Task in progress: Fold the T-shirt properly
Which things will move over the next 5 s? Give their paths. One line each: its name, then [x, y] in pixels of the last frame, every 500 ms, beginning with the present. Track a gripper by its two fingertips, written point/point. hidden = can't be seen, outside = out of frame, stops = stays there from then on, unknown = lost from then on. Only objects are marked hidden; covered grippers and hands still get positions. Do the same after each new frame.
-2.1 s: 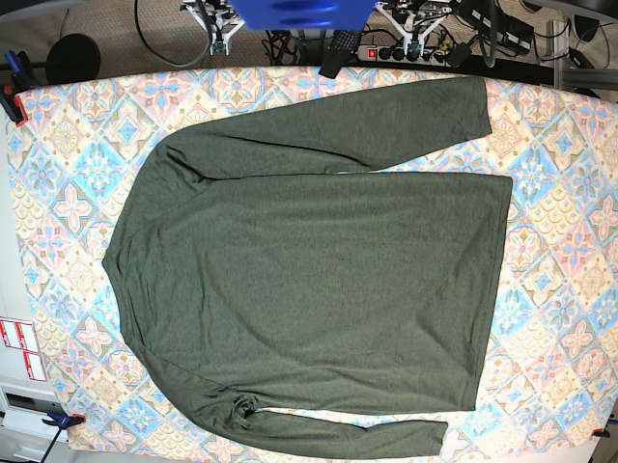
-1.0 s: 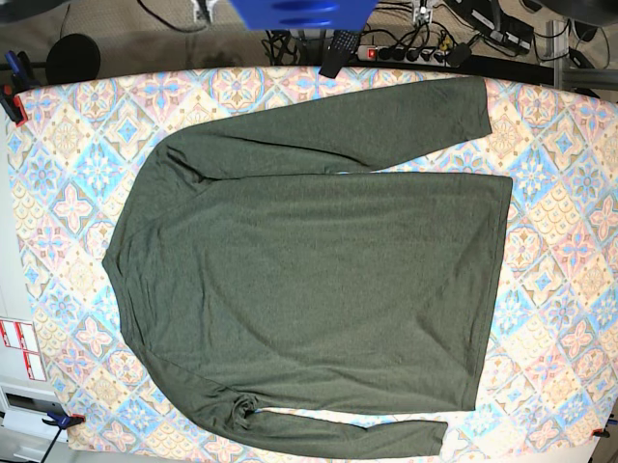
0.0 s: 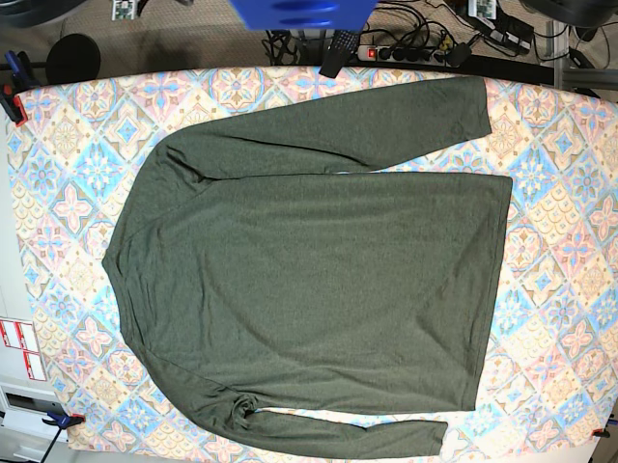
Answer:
robot's left gripper: [455, 6]/[453, 5] [491, 50]/[488, 50] [501, 92]/[480, 95] [502, 100]/[478, 107] [470, 100]/[445, 104] [442, 101]/[437, 102] [443, 101]/[441, 101] [444, 101]/[443, 101] [445, 101]/[443, 101] [445, 101]/[444, 101] [456, 107]/[455, 108]
robot's right gripper: [138, 4]/[136, 4] [117, 45]/[116, 45] [148, 70]/[147, 70] [156, 75]/[155, 75] [156, 73]/[155, 73] [155, 98]/[154, 98] [160, 132]/[153, 131] [171, 158]/[151, 157] [177, 150]/[158, 148] [182, 156]/[168, 153] [188, 156]/[187, 155]

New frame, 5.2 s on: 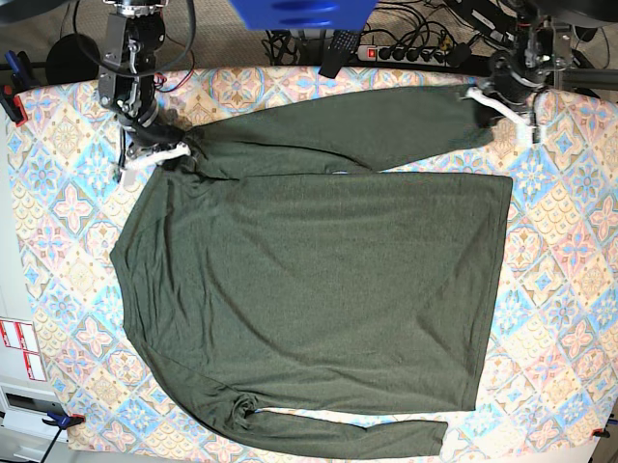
dark green long-sleeved T-shirt: [313, 271] [310, 290] [307, 305] [308, 306] [308, 304] [308, 302] [308, 299] [309, 295] [314, 281] [328, 259] [343, 267]
robot's left gripper: [475, 118]/[473, 118] [491, 145]/[490, 145] [512, 206]/[510, 206] [526, 199]/[525, 199] [540, 194]/[518, 198] [531, 171]/[496, 176] [505, 184]/[470, 189] [487, 182]/[485, 182] [497, 136]/[495, 136] [526, 132]/[523, 133] [529, 175]/[527, 175]
robot's right gripper: [183, 158]/[182, 157] [180, 189]/[179, 188] [177, 231]/[176, 230] [180, 227]/[179, 227] [181, 226]/[180, 225] [181, 219]/[180, 218] [180, 215]/[179, 214] [181, 215]/[180, 214] [176, 174]/[174, 173] [133, 169]/[132, 169] [159, 183]/[158, 182]

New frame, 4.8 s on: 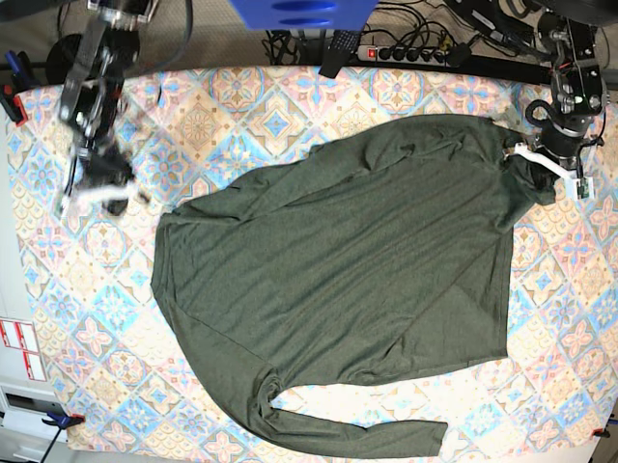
robot's left gripper: [536, 177]/[533, 177] [529, 173]/[526, 174] [528, 167]/[525, 168] stops
robot's right gripper: [130, 208]/[129, 207] [221, 175]/[206, 171] [255, 199]/[239, 197] [257, 195]/[241, 192] [253, 206]/[237, 202] [253, 205]/[238, 201] [252, 216]/[237, 212] [256, 218]/[238, 213] [247, 197]/[245, 196] [226, 169]/[224, 168] [220, 195]/[199, 191]

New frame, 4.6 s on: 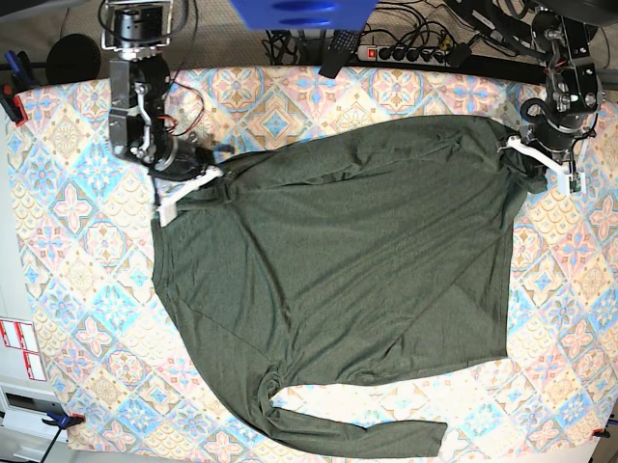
dark green long-sleeved T-shirt: [339, 265] [339, 265] [339, 265] [339, 266] [339, 266] [339, 267] [340, 269] [341, 278] [342, 294] [342, 303] [341, 303]
robot's left gripper: [527, 167]/[525, 167] [522, 166]/[520, 167] [524, 167]/[521, 167] [523, 165]/[521, 165] [523, 164]/[521, 164] [524, 167]/[522, 167] [533, 182]/[531, 182] [537, 208]/[534, 209] [564, 211]/[562, 212] [560, 220]/[558, 221] [530, 227]/[528, 228]
robot's right gripper: [217, 169]/[215, 169] [226, 193]/[204, 190] [223, 175]/[201, 191] [204, 193]/[188, 213] [200, 198]/[185, 216] [195, 206]/[194, 207] [181, 223]/[181, 224] [164, 236]/[163, 237] [152, 243]/[151, 244] [142, 253]/[141, 253] [142, 246]/[141, 246]

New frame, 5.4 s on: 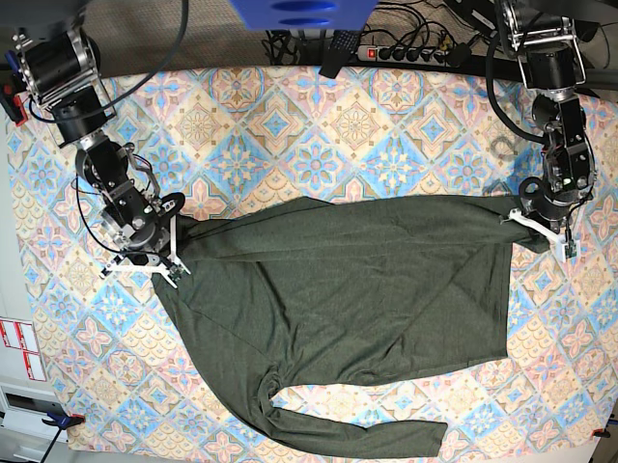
robot's left gripper: [531, 228]/[529, 229] [533, 230]/[531, 231] [542, 221]/[527, 225] [554, 204]/[528, 209] [527, 195]/[502, 201] [532, 185]/[508, 193] [561, 206]/[540, 218] [552, 222]/[532, 235] [529, 223]/[508, 234] [517, 233]/[514, 235] [506, 270]/[503, 271]
robot's right gripper: [143, 243]/[142, 244] [155, 228]/[154, 228] [164, 210]/[149, 224] [173, 208]/[155, 219] [197, 216]/[179, 216] [209, 214]/[192, 211] [210, 215]/[193, 212] [210, 214]/[193, 211] [211, 213]/[193, 211] [210, 212]/[193, 209] [209, 206]/[192, 203]

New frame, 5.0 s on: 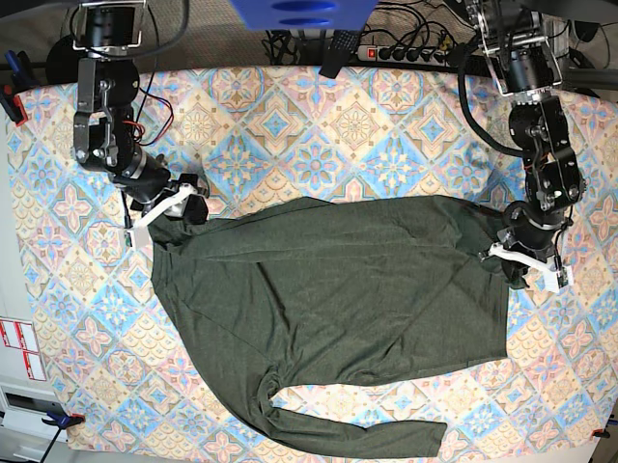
dark green long-sleeved T-shirt: [335, 303] [334, 303] [333, 304] [333, 304] [333, 304] [332, 305] [337, 296] [344, 286] [347, 283] [344, 279] [333, 266]
robot's left gripper: [506, 270]/[503, 271] [495, 276]/[492, 278] [504, 251]/[484, 263] [504, 220]/[483, 231] [495, 218]/[475, 230] [480, 236]/[463, 249] [483, 220]/[480, 221] [499, 215]/[496, 217] [497, 211]/[494, 212] [498, 207]/[494, 209] [509, 196]/[505, 198]
robot's right gripper: [209, 206]/[192, 203] [209, 205]/[192, 203] [209, 206]/[192, 203] [209, 206]/[192, 203] [209, 206]/[192, 204] [210, 206]/[193, 203] [207, 203]/[188, 196] [215, 202]/[201, 190] [206, 217]/[195, 202] [199, 220]/[197, 217] [156, 189]/[155, 187]

